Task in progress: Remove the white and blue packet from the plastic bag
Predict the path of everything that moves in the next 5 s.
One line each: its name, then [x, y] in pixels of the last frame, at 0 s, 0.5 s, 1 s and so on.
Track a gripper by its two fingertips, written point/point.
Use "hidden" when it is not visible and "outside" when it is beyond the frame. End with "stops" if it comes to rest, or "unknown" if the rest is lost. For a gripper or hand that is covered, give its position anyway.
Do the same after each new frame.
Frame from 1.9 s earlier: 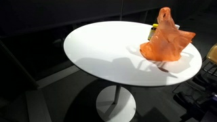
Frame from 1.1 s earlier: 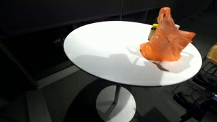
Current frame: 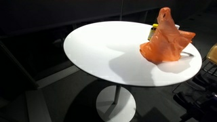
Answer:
black robot gripper: outside outside [197, 11]/[205, 13] [189, 17]/[198, 20] [181, 24]/[190, 27] [175, 30]/[184, 34] [171, 33]/[180, 38] [167, 32]/[175, 37] [163, 31]/[170, 37] [166, 35]/[172, 40] [167, 36]/[176, 41]

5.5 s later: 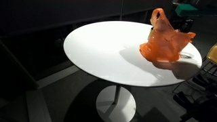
white and blue packet: hidden hidden hidden hidden hidden hidden hidden hidden hidden [180, 23] [189, 17]
black robot gripper: [165, 37]/[181, 40] [166, 39]/[185, 42] [166, 42]/[186, 43] [165, 43]/[185, 44] [165, 43]/[183, 44] [166, 44]/[180, 45] [168, 44]/[178, 45] [170, 44]/[175, 45] [172, 32]/[177, 34] [176, 18]/[183, 21] [188, 8]/[196, 11]

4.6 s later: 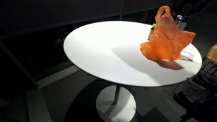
white and blue packet: [180, 23] [191, 15] [201, 18] [198, 26] [191, 33] [187, 40] [185, 43] stops
black robot gripper: [177, 15]/[184, 18] [191, 6]/[198, 9] [201, 9]/[209, 12] [198, 18]/[205, 21] [190, 25]/[198, 28] [185, 33]/[193, 36] [180, 31]/[194, 37] [184, 23]/[200, 29] [195, 12]/[209, 16] outside outside

